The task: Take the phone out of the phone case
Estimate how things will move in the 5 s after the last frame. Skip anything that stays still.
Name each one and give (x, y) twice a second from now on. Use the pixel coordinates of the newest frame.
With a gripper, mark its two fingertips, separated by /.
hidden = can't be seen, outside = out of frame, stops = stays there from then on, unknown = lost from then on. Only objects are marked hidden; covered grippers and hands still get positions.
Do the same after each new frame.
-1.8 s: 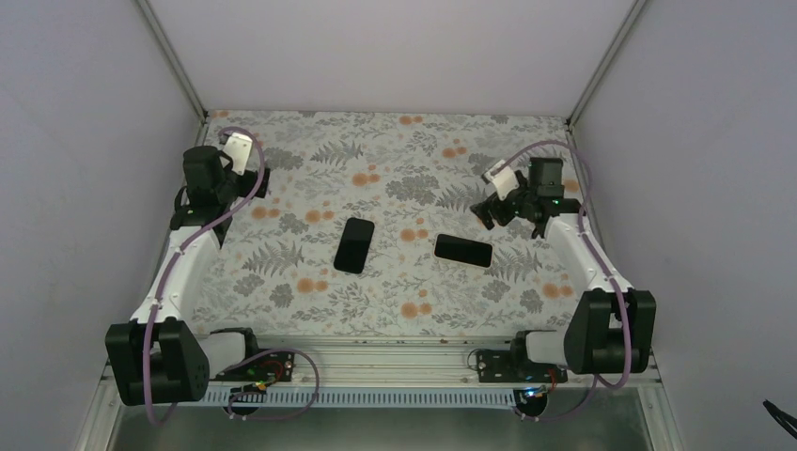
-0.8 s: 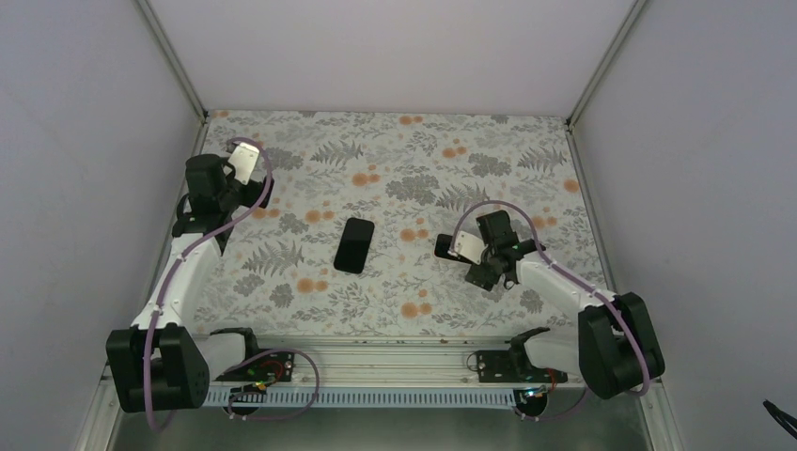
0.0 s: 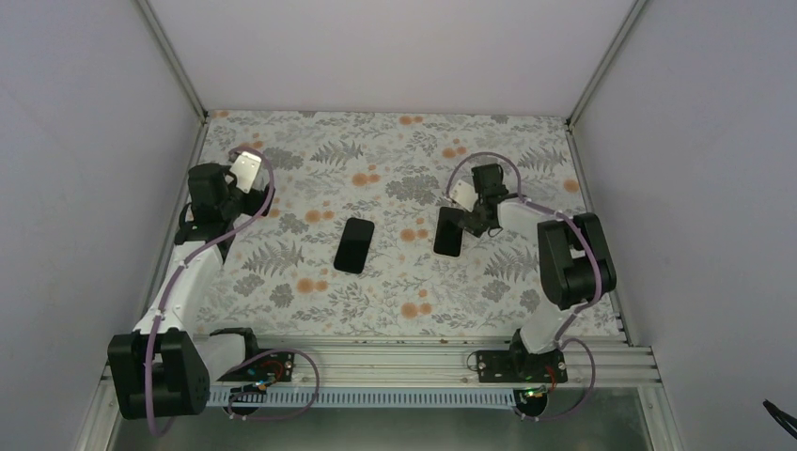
black phone with pink edge: (450, 232) (412, 236) (399, 232) (395, 238) (395, 238) (396, 237) (405, 228) (409, 220) (410, 218) (404, 215) (391, 207)
beige phone case: (450, 232) (412, 236) (399, 232) (395, 238) (395, 238) (396, 237) (405, 228) (409, 220) (410, 218) (404, 215) (391, 207)
robot's left gripper: (231, 168)/(270, 184) (227, 170)/(267, 185) (219, 171)/(260, 186) (203, 174)/(245, 187) (198, 176)/(239, 187) (196, 179)/(237, 189) (202, 181)/(241, 192) (209, 182)/(246, 194) (220, 183)/(253, 199) (246, 174)/(273, 191) (309, 163)/(327, 171)
robot's right gripper: (468, 223)/(487, 193) (429, 228)/(444, 198) (409, 206)/(424, 176) (398, 206)/(414, 177) (377, 249)/(389, 216) (388, 253)/(399, 218) (407, 237)/(422, 205) (414, 234)/(426, 203) (413, 236)/(423, 210) (415, 237)/(423, 215) (399, 223)/(408, 196)

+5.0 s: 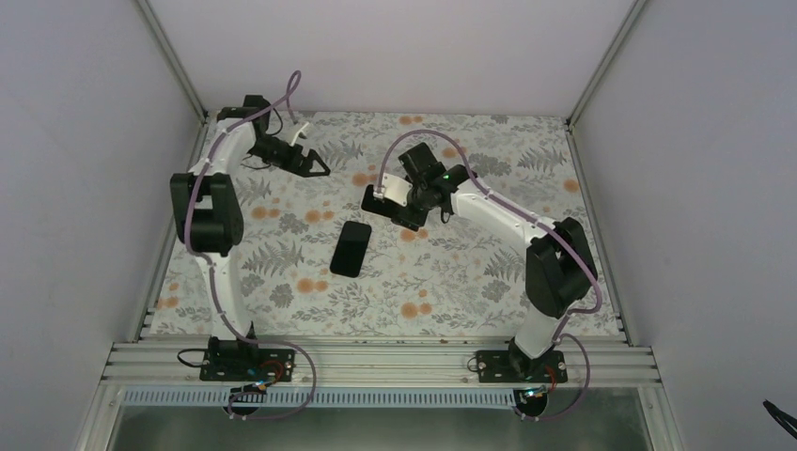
black phone with pink edge: (391, 207) (388, 192) (377, 192) (370, 195) (363, 201) (359, 207) (362, 212) (365, 216) (367, 228) stops
beige phone case: (391, 207) (388, 192) (377, 192) (370, 195) (363, 201) (359, 207) (362, 212) (365, 216) (367, 228) stops
robot's left gripper: (312, 167)/(329, 172) (338, 178)/(349, 175) (351, 184)/(360, 181) (356, 184)/(357, 184) (349, 190)/(349, 191) (344, 198)/(345, 200) (352, 203)/(352, 205) (351, 207)/(352, 209) (348, 212)/(348, 215) (351, 222)/(350, 225) (353, 221)/(353, 224)
robot's right gripper: (398, 220)/(407, 194) (390, 206)/(401, 180) (376, 205)/(386, 179) (374, 207)/(383, 180) (397, 215)/(406, 182) (399, 232)/(403, 202) (396, 229)/(399, 202) (396, 230)/(398, 205) (396, 216)/(399, 192) (407, 220)/(411, 195) (410, 236)/(409, 210)

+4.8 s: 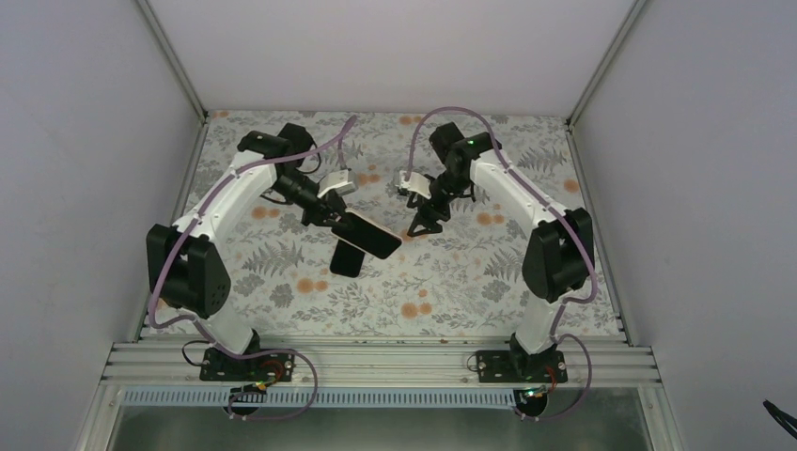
black phone with pink edge: (367, 233) (367, 229) (367, 228) (366, 221) (361, 212) (356, 200) (356, 190) (344, 195) (372, 156) (379, 111) (386, 106)
beige phone case: (367, 233) (367, 229) (367, 228) (366, 221) (361, 212) (356, 200) (356, 190) (344, 195) (372, 156) (379, 111) (386, 106)
robot's left gripper: (352, 223)/(352, 225) (353, 219)/(353, 222) (353, 218)/(353, 221) (354, 214)/(354, 217) (353, 204)/(353, 207) (354, 182)/(354, 185) (355, 174)/(355, 177) (359, 158)/(359, 177) (332, 143)/(342, 182) (371, 130)/(392, 162) (378, 119)/(402, 146)
robot's right gripper: (410, 235)/(411, 207) (406, 240)/(405, 215) (405, 238)/(404, 213) (402, 224)/(405, 200) (387, 222)/(387, 197) (375, 213)/(371, 189) (369, 197)/(368, 185) (360, 196)/(360, 194) (398, 168)/(398, 167) (394, 126)/(396, 125) (398, 122)/(400, 121)

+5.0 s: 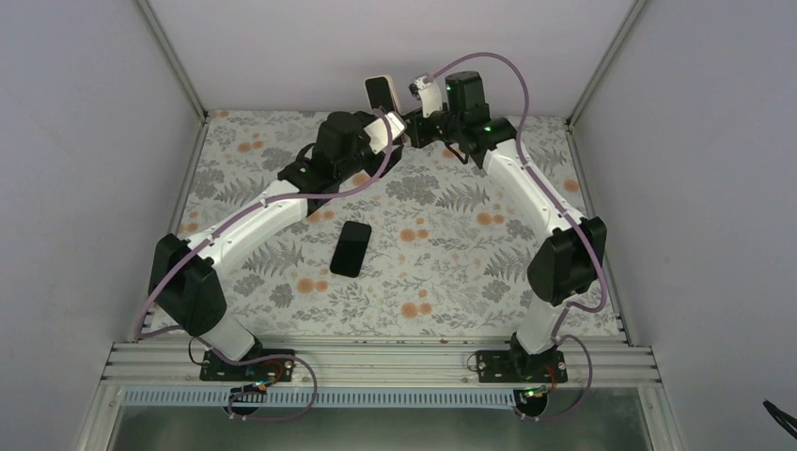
black phone with pink edge: (386, 106) (386, 103) (389, 98) (385, 94) (378, 93) (380, 90) (382, 88) (365, 90) (328, 117) (286, 177) (292, 218)
beige phone case: (386, 106) (386, 103) (390, 98) (386, 94) (379, 93) (381, 90) (383, 88) (400, 100) (416, 135) (422, 193) (430, 222)
robot's left gripper: (378, 119)/(402, 146) (380, 115)/(404, 140) (383, 117)/(406, 140) (378, 114)/(401, 131) (375, 112)/(391, 122) (379, 115)/(387, 120) (377, 115)/(381, 117) (375, 119)/(377, 119) (323, 134)/(325, 135) (287, 192)/(288, 193) (291, 219)/(295, 231)
robot's right gripper: (398, 122)/(400, 121) (398, 120)/(400, 119) (399, 118)/(401, 117) (397, 111)/(399, 110) (386, 112)/(388, 111) (383, 114)/(385, 113) (383, 115)/(384, 113) (386, 117)/(387, 116) (433, 148)/(435, 147) (435, 205)/(436, 205) (442, 227)/(450, 223)

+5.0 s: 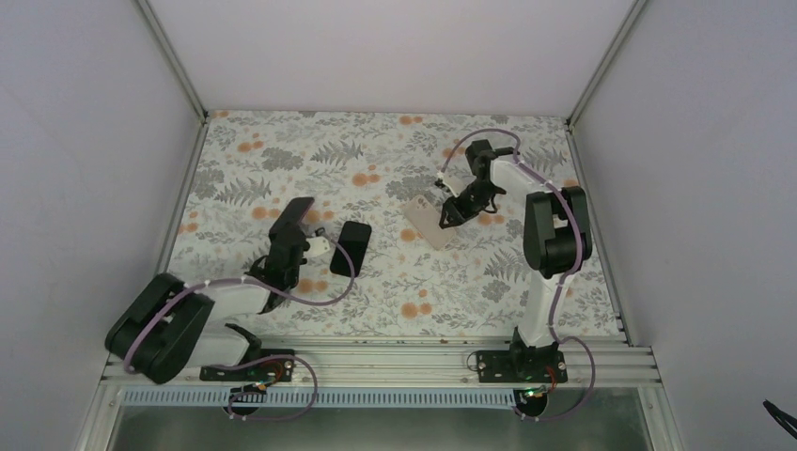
phone in black case: (350, 248) (350, 248) (350, 248) (350, 249) (369, 243) (375, 236) (375, 234) (375, 234) (383, 237) (370, 213) (348, 201)
robot's left gripper: (290, 219)/(293, 229) (308, 200)/(319, 234) (250, 143)/(286, 179) (238, 151)/(278, 182) (240, 151)/(279, 181) (244, 153)/(282, 183) (251, 157)/(287, 188) (259, 163)/(292, 193) (271, 171)/(301, 200) (309, 181)/(326, 200) (326, 184)/(335, 190)
robot's right gripper: (442, 226)/(449, 223) (437, 214)/(456, 194) (342, 234)/(353, 205) (320, 258)/(327, 228) (365, 257)/(373, 226) (373, 245)/(384, 216) (372, 249)/(380, 221) (382, 251)/(390, 225) (386, 249)/(395, 226) (374, 227)/(384, 200) (353, 213)/(363, 185)

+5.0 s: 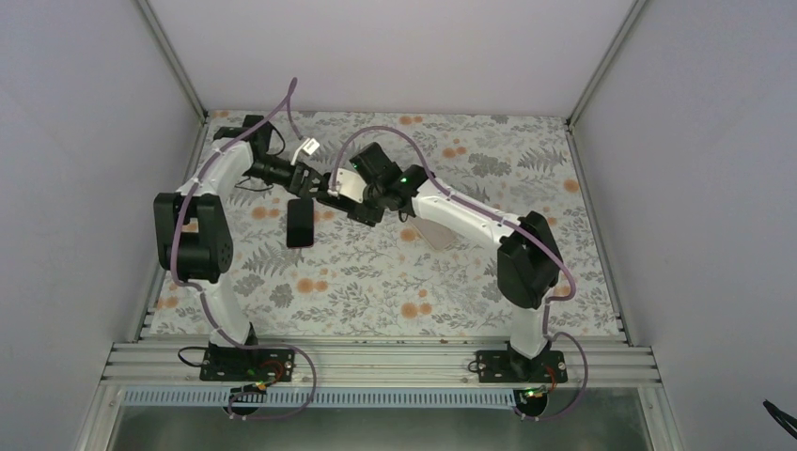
phone in black case: (347, 201) (340, 196) (332, 185) (332, 196) (334, 209) (333, 209) (333, 208) (332, 207) (330, 205) (331, 208) (340, 232)
robot's left gripper: (326, 184)/(335, 190) (332, 192)/(333, 193) (322, 185)/(323, 187) (315, 191)/(316, 195) (323, 205)/(323, 209) (321, 204)/(322, 208) (323, 202)/(324, 206) (323, 203)/(324, 207) (322, 204)/(323, 208) (324, 208)/(324, 212) (331, 227)/(331, 231)
robot's right gripper: (353, 213)/(363, 185) (347, 210)/(356, 181) (366, 219)/(374, 183) (373, 222)/(376, 191) (365, 214)/(369, 183) (370, 225)/(372, 195) (366, 226)/(367, 196) (366, 221)/(367, 191) (367, 220)/(367, 189) (370, 213)/(371, 182) (383, 204)/(388, 174)

